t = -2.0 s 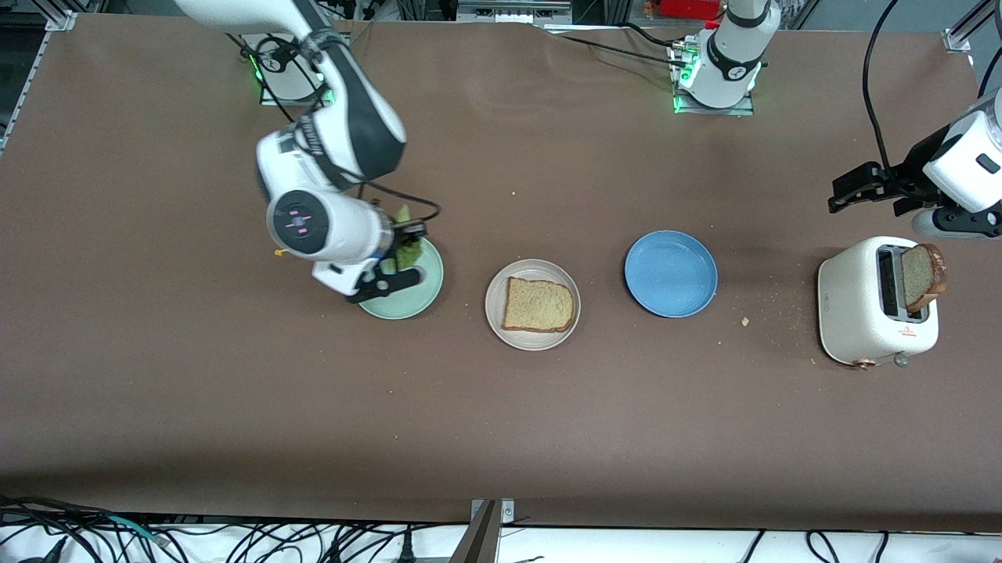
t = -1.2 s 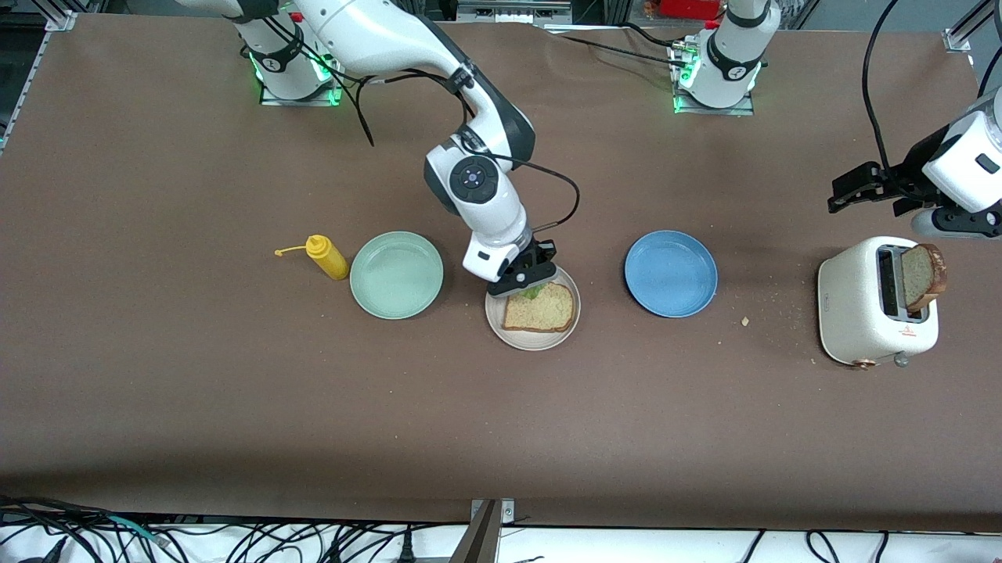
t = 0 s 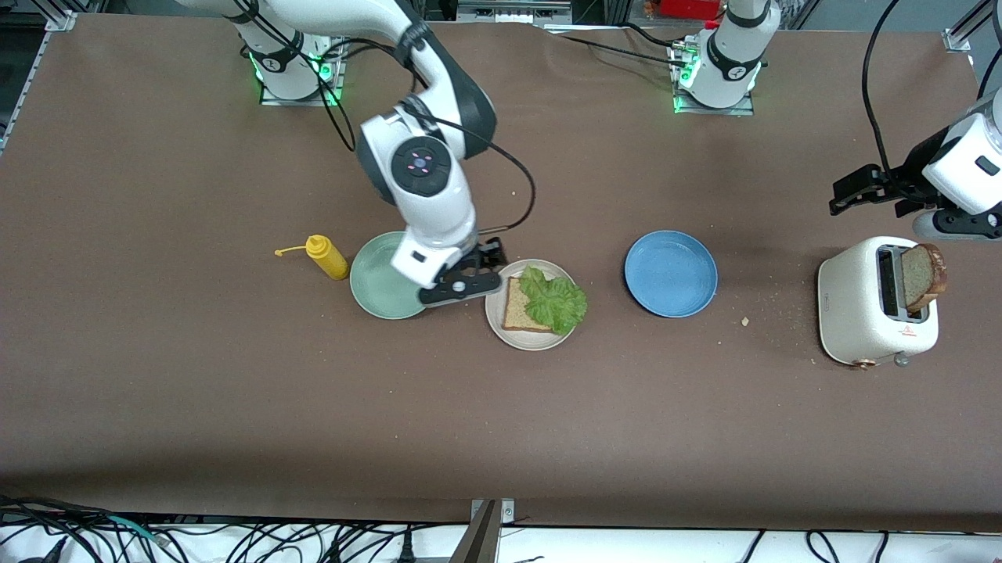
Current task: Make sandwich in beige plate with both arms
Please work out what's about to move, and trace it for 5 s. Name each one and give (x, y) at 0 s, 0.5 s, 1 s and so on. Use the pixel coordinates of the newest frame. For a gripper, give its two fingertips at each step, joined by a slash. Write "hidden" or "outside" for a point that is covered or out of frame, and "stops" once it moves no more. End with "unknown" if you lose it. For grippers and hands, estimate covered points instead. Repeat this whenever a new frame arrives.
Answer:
bread slice with brown crust: (921, 278) (921, 278) (921, 278) (921, 278) (921, 278) (928, 280) (940, 287) (833, 272) (726, 258) (641, 250) (574, 273)
robot's left gripper: (834, 208)/(894, 210) (846, 234)/(906, 234) (895, 251)/(954, 255) (915, 262)/(971, 268) (914, 272)/(955, 278) (937, 281)/(944, 282) (961, 281)/(967, 283) (900, 260)/(905, 262) (744, 259)/(747, 261) (659, 256)/(661, 257) (589, 281)/(592, 281)
robot's right gripper: (440, 283)/(488, 272) (317, 249)/(375, 248) (147, 237)/(207, 236) (112, 186)/(176, 188) (111, 186)/(174, 189) (97, 200)/(158, 206) (105, 200)/(166, 204) (106, 200)/(166, 204) (115, 200)/(176, 203) stops

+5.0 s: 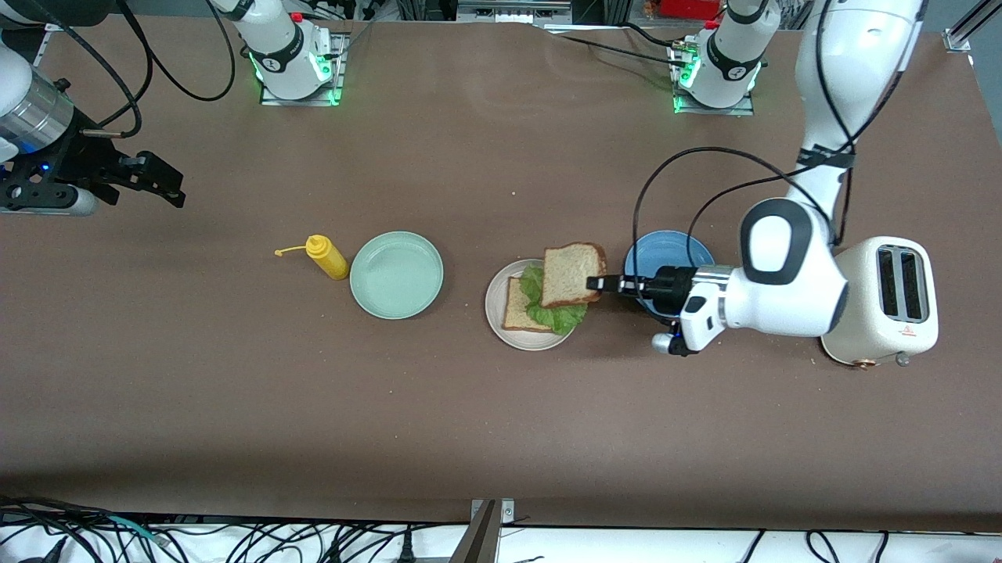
bread slice with brown crust: (573, 274) (539, 287) (534, 291) (536, 291) (545, 291) stops
robot's left gripper: (589, 281)/(591, 281) (549, 294)/(551, 294) (544, 295)/(547, 295) (543, 299)/(554, 300) (561, 312)/(589, 312) (607, 330)/(639, 327) (685, 319)/(725, 319) (750, 292)/(798, 295) (786, 251)/(838, 252) (817, 213)/(874, 214) (842, 171)/(904, 172)

